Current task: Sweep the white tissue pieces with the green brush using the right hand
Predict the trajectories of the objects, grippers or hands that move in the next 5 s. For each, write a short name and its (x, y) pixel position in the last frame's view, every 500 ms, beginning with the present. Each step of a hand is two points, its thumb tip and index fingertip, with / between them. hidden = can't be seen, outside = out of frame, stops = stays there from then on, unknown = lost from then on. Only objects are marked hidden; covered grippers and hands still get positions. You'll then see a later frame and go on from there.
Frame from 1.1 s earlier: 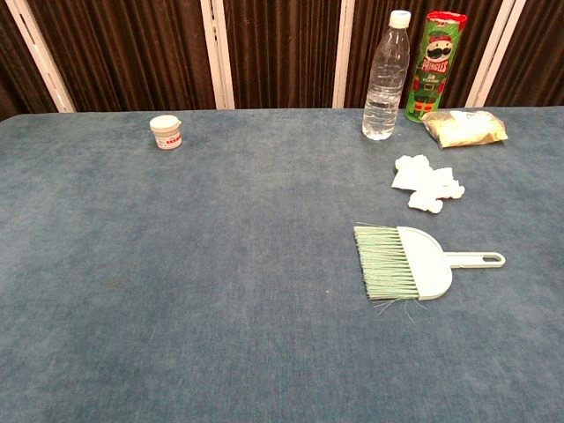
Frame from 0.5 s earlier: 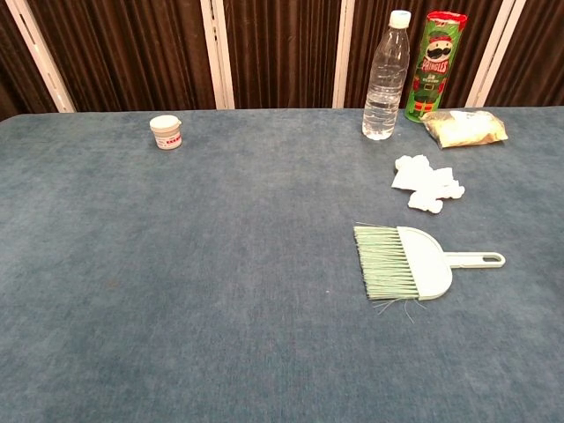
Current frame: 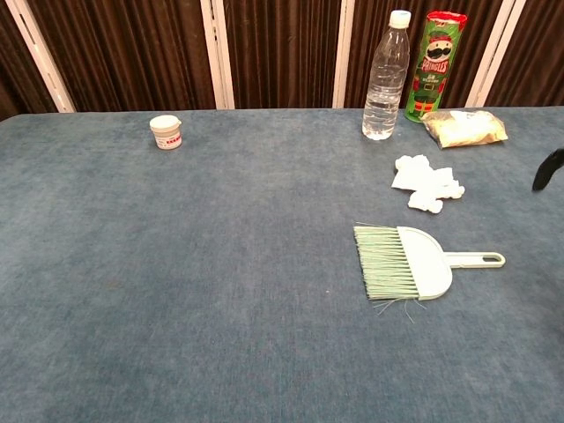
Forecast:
green hand brush: (420, 262) (420, 262) (420, 262) (420, 262) (420, 263) (415, 258) (399, 239) (374, 180) (389, 167) (451, 165) (504, 150)
small white tissue piece: (412, 165) (412, 165) (412, 165) (412, 165) (412, 165) (412, 165) (412, 165) (412, 165) (412, 165) (444, 154) (441, 157)
large white tissue piece: (428, 182) (428, 182) (428, 182) (428, 182) (428, 182) (428, 182) (428, 182) (428, 182) (428, 182) (439, 187) (462, 186)
white tissue ball: (426, 202) (426, 202) (426, 202) (426, 202) (426, 202) (426, 202) (426, 202) (426, 202) (426, 202) (449, 198) (486, 200)
right robot hand: (562, 231)/(536, 189) (499, 263)/(481, 237) (479, 268)/(469, 248) (478, 265)/(470, 246) (475, 272)/(468, 252) (469, 262)/(465, 243) (457, 229)/(453, 211) (433, 162)/(429, 145) (441, 147)/(436, 132) (505, 147)/(501, 133) outside

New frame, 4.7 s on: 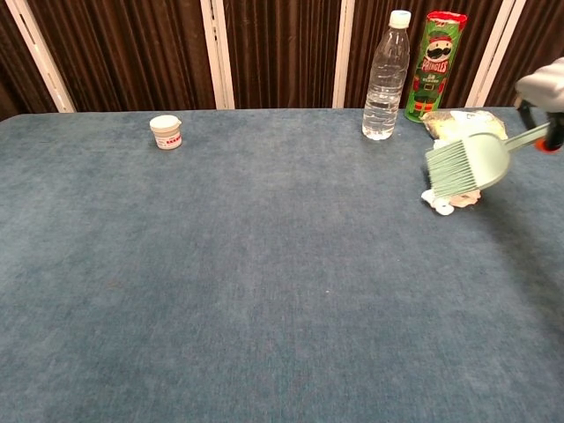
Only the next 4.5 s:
green hand brush: (480, 161) (520, 142) (434, 137) (433, 149) (499, 148) (547, 142) (550, 124) (486, 158) (421, 247) (457, 269)
small white tissue piece: (444, 154) (439, 160) (443, 165) (444, 164) (462, 158) (473, 156) (476, 156) hidden (476, 156) (476, 156)
large white tissue piece: (445, 190) (473, 182) (443, 184) (445, 184) (466, 184) (499, 188) (516, 190) stops
white tissue ball: (465, 196) (500, 203) (519, 219) stops
right robot hand: (537, 143)/(532, 129) outside (486, 110)/(481, 95) (474, 123)/(471, 110) outside outside outside (561, 127)/(555, 109) (483, 223)/(476, 206) (536, 245)/(523, 219)

